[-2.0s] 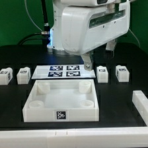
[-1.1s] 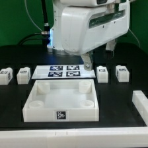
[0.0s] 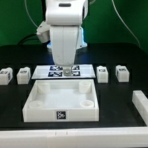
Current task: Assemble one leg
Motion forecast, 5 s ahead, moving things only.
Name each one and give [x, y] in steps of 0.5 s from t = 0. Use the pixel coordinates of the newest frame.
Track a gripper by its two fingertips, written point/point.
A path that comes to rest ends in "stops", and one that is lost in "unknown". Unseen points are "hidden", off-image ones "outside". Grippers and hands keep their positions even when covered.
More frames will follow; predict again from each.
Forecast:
white square tabletop: [62, 101] [62, 101] [62, 101] [62, 101] [62, 101] [57, 104] [57, 104] [83, 105] [92, 108] [105, 112] [108, 113]
gripper: [68, 73]/[70, 61] [56, 79]/[59, 67] [56, 82]/[60, 70] [57, 90]/[61, 78] [59, 89]/[62, 81] [60, 85]/[60, 84] [60, 85]/[60, 84] [78, 86]/[78, 85] [79, 87]/[79, 86] [96, 93]/[96, 92] [97, 94]/[96, 93]

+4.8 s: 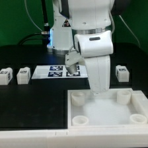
gripper: [97, 94]/[96, 93] [97, 97]/[95, 90] [98, 99]/[94, 88] [96, 95]/[94, 84] [93, 77]/[98, 69] [104, 73]/[124, 67] [106, 74]/[130, 70] [112, 71]/[135, 67] [118, 68]/[140, 65] [118, 69]/[141, 67] [116, 74]/[137, 72]

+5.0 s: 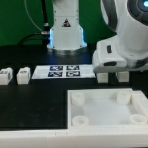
white table leg with tags: [122, 74] [123, 74] [124, 74] [123, 72] [119, 63] [124, 54] [128, 50] [132, 47] [142, 42] [134, 46] [135, 59]
gripper: [116, 74]/[137, 72] [114, 74]/[135, 73] [119, 74]/[131, 73] [120, 74]/[130, 73] [114, 64]/[124, 63] [119, 62]/[130, 61] [122, 45]/[134, 44] [128, 42]/[140, 40] [135, 38]/outside [125, 42]/[139, 39] [123, 51]/[138, 49]

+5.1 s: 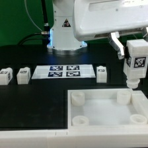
white table leg with tags: [136, 62] [129, 69] [133, 80] [138, 91] [140, 95] [141, 98] [140, 100] [139, 102] stops
gripper: [126, 55]/[141, 53] [124, 60]/[139, 57] [135, 77]/outside [136, 80]/outside [130, 90]/[145, 87] [135, 91]/outside [133, 96]/[147, 93] [131, 100]/[147, 96] [123, 102]/outside [123, 101]/outside [130, 91]/outside

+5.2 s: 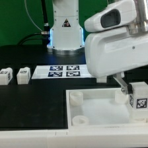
white table leg with tags: [139, 103] [139, 103] [139, 103] [139, 103] [140, 104] [139, 104] [140, 105] [140, 105] [140, 105] [143, 103] [141, 104]
gripper: [132, 92]/outside [129, 99]/outside [121, 100]/outside [127, 99]/outside [134, 96]/outside [134, 96]/[144, 101] [136, 95]/[146, 102] [126, 94]/outside [128, 98]/outside [136, 97]/outside [133, 98]/outside

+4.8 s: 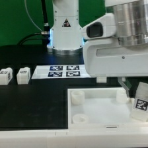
white table leg with tags: [142, 103] [139, 106] [140, 105] [140, 105] [140, 105] [139, 105] [138, 106] [140, 106] stops
gripper: [136, 97]/outside [131, 97]/[142, 101] [131, 96]/[139, 100] [132, 93]/outside [128, 98]/outside [127, 101]/outside [131, 99]/outside [129, 94]/[142, 97] [137, 93]/[140, 99] [134, 92]/[147, 103] [124, 96]/outside

